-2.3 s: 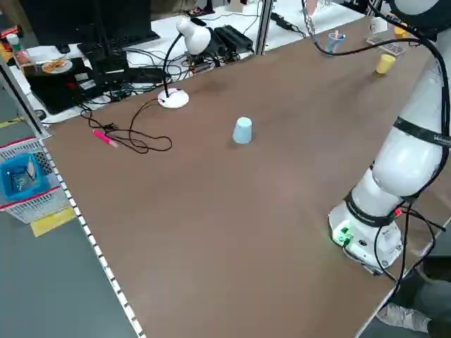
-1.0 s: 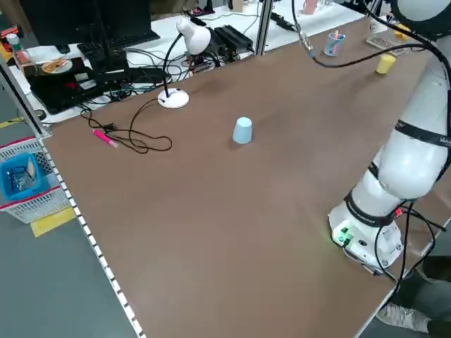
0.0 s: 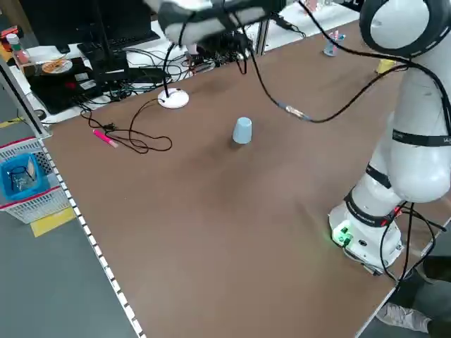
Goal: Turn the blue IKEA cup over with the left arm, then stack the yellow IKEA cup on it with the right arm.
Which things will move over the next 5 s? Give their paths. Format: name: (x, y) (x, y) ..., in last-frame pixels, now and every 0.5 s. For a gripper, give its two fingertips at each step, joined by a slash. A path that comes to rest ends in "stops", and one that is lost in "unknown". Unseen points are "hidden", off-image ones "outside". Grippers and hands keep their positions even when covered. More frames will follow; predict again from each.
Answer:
light blue cup: (242, 131) (242, 131) (242, 131) (242, 131) (242, 131) (242, 131) (242, 131) (242, 131) (242, 128) (242, 122) (241, 117)
left gripper: (238, 37)/(249, 48) (236, 62)/(248, 74) (234, 87)/(247, 100) (233, 113)/(245, 125) (234, 116)/(246, 128) (235, 119)/(248, 130) (236, 122)/(249, 132) (237, 124)/(251, 131) (238, 122)/(251, 128) (237, 118)/(251, 124) (237, 113)/(250, 119)

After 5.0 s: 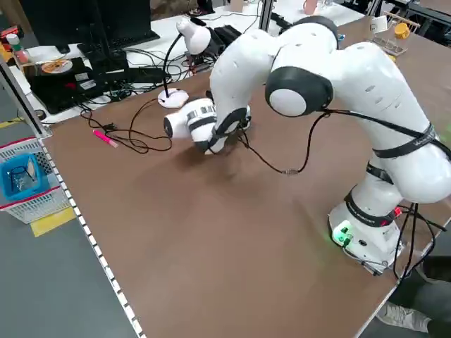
light blue cup: (241, 117) (250, 99) (258, 82) (267, 64) (286, 55) (298, 57) (304, 67) (309, 75) (310, 81) (312, 88) (314, 91)
left gripper: (237, 113)/(250, 119) (245, 94)/(259, 101) (254, 75)/(268, 83) (263, 56)/(276, 65) (282, 46)/(295, 58) (295, 48)/(306, 62) (304, 57)/(311, 74) (309, 65)/(314, 84) (311, 71)/(315, 91) (313, 78)/(315, 97) (315, 81)/(316, 101)
right gripper: outside outside outside outside (388, 49)/(395, 51) (388, 52)/(395, 54) (389, 56)/(396, 59) (389, 59)/(396, 62) stops

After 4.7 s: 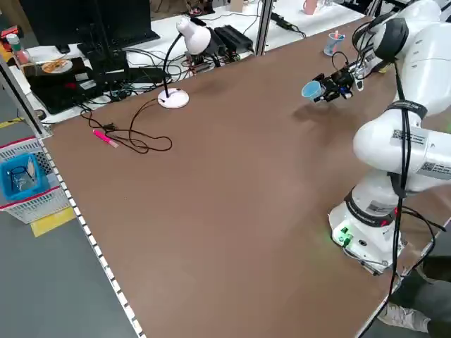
light blue cup: (313, 90) (314, 91) (315, 93) (319, 94) (322, 95) (324, 96) stops
yellow cup: (385, 64) hidden hidden hidden hidden hidden hidden hidden (377, 40) (367, 38) hidden
left gripper: (314, 81)/(316, 100) (316, 82)/(317, 101) (317, 82)/(318, 102) (321, 83)/(321, 103) (325, 84)/(324, 104) (327, 85)/(326, 105) (328, 84)/(328, 105) (328, 82)/(330, 103) (325, 79)/(332, 95) (330, 65)/(337, 81) (327, 57)/(334, 75)
right gripper: (389, 61)/(394, 63) (389, 61)/(394, 62) (389, 61)/(393, 62) (388, 56)/(392, 57) (387, 50)/(391, 51) (386, 46)/(390, 47) (385, 44)/(389, 46) (384, 42)/(388, 43) (381, 35)/(385, 36) (371, 31)/(375, 32) (365, 32)/(369, 34)

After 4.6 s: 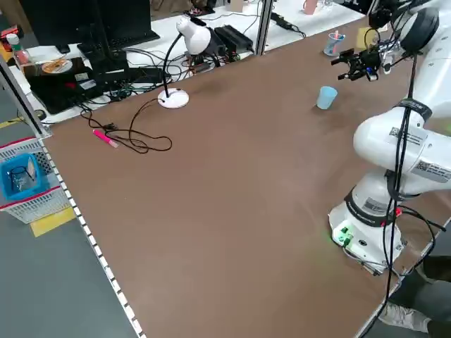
yellow cup: (365, 38) hidden hidden hidden (342, 54) (338, 65) (334, 76) (332, 81) (331, 85) (329, 90) (328, 94)
left gripper: (331, 63)/(338, 78) (326, 56)/(333, 74) (320, 49)/(327, 70) (310, 40)/(319, 62) (282, 26)/(302, 43) outside outside outside outside outside outside
right gripper: (369, 30)/(373, 32) (364, 33)/(368, 34) (359, 36)/(363, 37) (354, 39)/(358, 41) (350, 45)/(354, 47) (344, 58)/(348, 60) (339, 69)/(344, 70) (339, 73)/(343, 75) (337, 77)/(343, 79) stops

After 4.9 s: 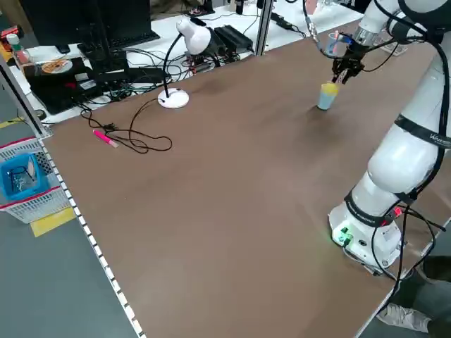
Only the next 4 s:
right gripper: (333, 82)/(343, 84) (338, 64)/(348, 64) (343, 46)/(353, 45) outside outside outside outside outside outside

